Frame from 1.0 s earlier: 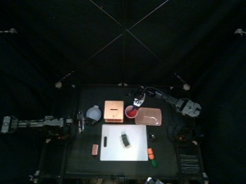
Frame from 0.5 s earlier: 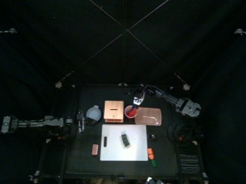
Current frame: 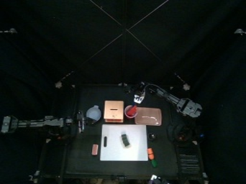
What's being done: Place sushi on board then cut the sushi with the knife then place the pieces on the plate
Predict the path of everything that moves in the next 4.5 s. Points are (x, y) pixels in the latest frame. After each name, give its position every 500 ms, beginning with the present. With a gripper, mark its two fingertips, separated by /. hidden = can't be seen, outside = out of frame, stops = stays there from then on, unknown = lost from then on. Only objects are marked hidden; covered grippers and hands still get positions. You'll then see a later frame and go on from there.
red plastic knife: (133, 109) (136, 105) (136, 110) (135, 118) (133, 125) (132, 131) (131, 132) (131, 134) (130, 135) (129, 136)
left gripper: (97, 121)/(97, 120) (97, 121)/(97, 119) (98, 119)/(98, 118) (100, 123)/(100, 122) (102, 127)/(102, 125) (105, 133)/(105, 126) (111, 136)/(111, 128) (116, 138)/(116, 129) (118, 138)/(118, 131) (120, 138)/(120, 133)
right gripper: (135, 105)/(136, 106) (139, 101)/(141, 103) (141, 108)/(142, 109) (142, 116)/(142, 118) (142, 124)/(142, 126) (140, 129)/(140, 131) (138, 131)/(138, 132) (137, 132)/(137, 134) (136, 133)/(136, 135) (135, 134)/(136, 136)

